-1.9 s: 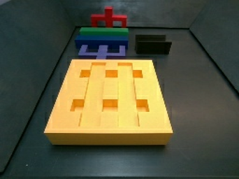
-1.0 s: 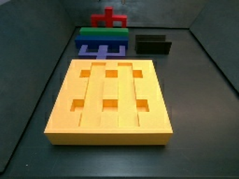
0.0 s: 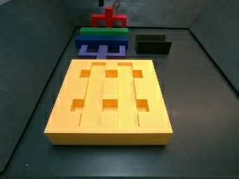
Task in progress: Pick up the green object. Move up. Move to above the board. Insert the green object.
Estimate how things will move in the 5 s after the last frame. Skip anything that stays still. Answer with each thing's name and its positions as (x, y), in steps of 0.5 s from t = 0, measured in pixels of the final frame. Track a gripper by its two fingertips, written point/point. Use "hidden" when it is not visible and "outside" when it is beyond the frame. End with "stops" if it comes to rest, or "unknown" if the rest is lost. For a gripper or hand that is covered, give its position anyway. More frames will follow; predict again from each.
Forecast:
robot gripper: (101, 6)/(115, 14) (102, 10)/(110, 19) (102, 14)/(106, 23) (101, 17)/(102, 26) (100, 20)/(99, 30) (99, 23)/(97, 32) (97, 25)/(95, 34) (96, 28)/(95, 35) (96, 30)/(95, 35) (96, 31)/(95, 36) (96, 32)/(94, 37)

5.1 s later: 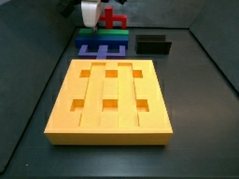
green rectangular block: (104, 35) (104, 24) hidden hidden hidden hidden hidden hidden hidden (109, 0) (96, 26)
robot gripper: (96, 33)/(94, 37) (96, 21)/(94, 25) outside outside outside outside outside outside outside outside (77, 36)/(102, 37)

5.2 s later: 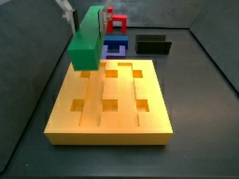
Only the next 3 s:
green rectangular block: (90, 36) (89, 55) (87, 73) (86, 83) (89, 86) (92, 90) (92, 92)
robot gripper: (77, 36)/(102, 37) (76, 55)/(99, 56) (75, 75)/(96, 75) (74, 86)/(96, 86) (77, 89)/(99, 89) (81, 92)/(103, 92) (81, 93)/(102, 94)

